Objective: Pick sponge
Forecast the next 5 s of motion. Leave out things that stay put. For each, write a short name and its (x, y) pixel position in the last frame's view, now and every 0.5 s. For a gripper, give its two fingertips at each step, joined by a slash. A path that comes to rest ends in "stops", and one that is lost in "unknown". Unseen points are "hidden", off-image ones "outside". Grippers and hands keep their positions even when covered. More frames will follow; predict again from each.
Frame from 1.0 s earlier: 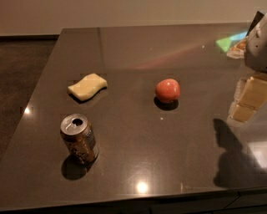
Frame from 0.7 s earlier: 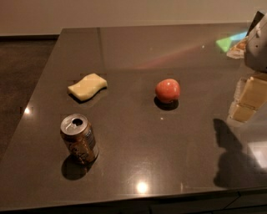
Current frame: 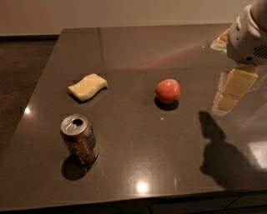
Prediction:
yellow sponge: (88, 87) (88, 87) (88, 87) (88, 87) (88, 87) (88, 87) (88, 87) (88, 87) (88, 87) (87, 87) (89, 80)
robot gripper: (218, 113)/(213, 47) (194, 100)/(187, 41) (169, 92)/(160, 39) (147, 89)/(139, 43) (128, 91)/(123, 50) (117, 93)/(113, 57) (109, 96)/(106, 64) (103, 100)/(101, 70) (99, 101)/(97, 74) (99, 92)/(98, 78) (101, 84)/(101, 71)

